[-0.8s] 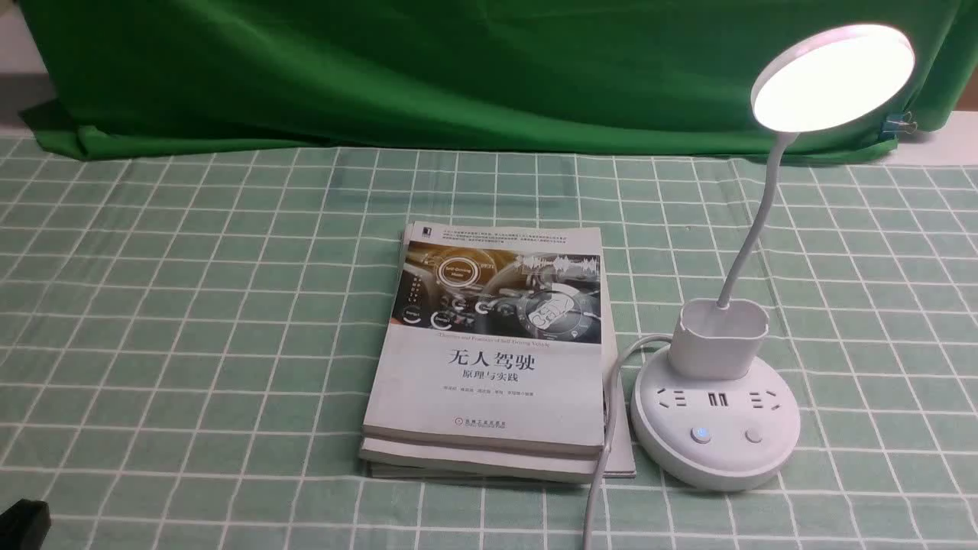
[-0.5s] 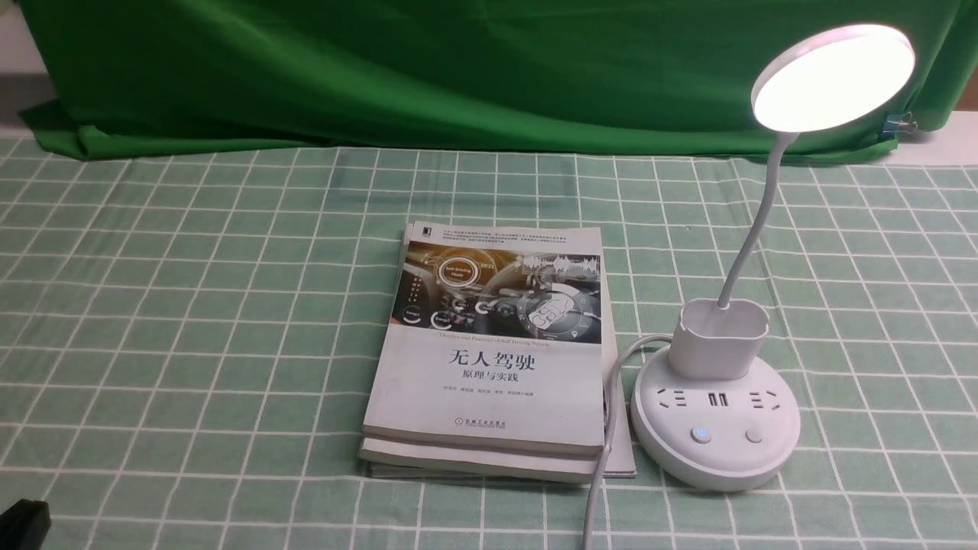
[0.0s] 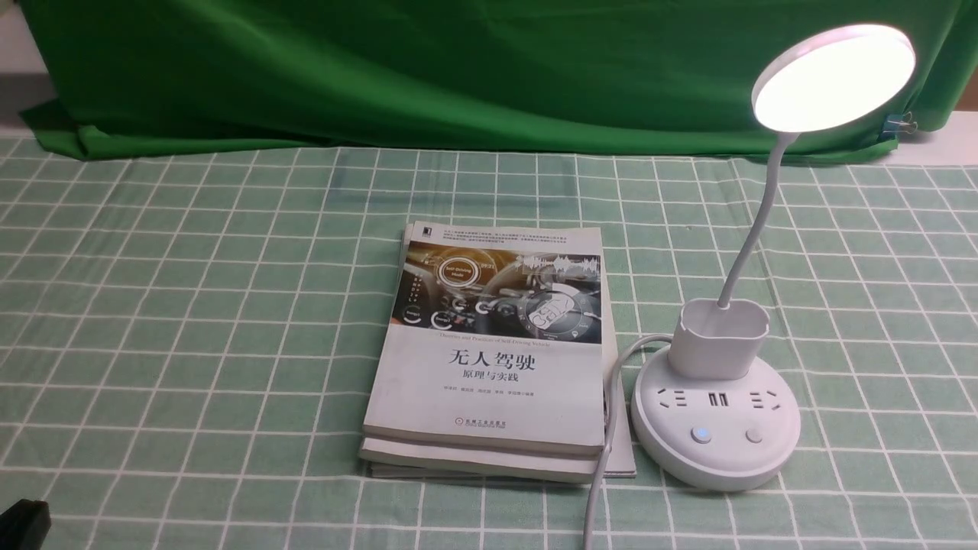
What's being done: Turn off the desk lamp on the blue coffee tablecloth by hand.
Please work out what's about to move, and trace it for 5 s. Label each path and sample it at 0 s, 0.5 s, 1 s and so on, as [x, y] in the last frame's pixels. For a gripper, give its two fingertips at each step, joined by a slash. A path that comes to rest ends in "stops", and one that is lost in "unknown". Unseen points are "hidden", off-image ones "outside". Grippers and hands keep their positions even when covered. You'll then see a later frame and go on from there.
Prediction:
robot's right gripper: outside outside [888, 439]/[893, 438] [773, 424]/[778, 423] [753, 428]/[758, 428] [751, 421]/[755, 421] [750, 429]/[754, 429] [777, 382]/[781, 382] [881, 479]/[888, 478] [952, 430]/[957, 430] outside

